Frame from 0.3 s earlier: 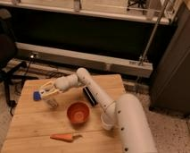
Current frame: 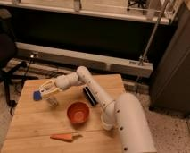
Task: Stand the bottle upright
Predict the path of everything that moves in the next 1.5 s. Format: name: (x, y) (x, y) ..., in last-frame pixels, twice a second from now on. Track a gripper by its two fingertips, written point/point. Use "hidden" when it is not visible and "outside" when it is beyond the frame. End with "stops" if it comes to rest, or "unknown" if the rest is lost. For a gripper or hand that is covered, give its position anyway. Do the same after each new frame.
robot's right gripper: (41, 95)/(38, 87) (44, 98)/(37, 83) (45, 100)/(37, 82) (47, 100)/(38, 83)

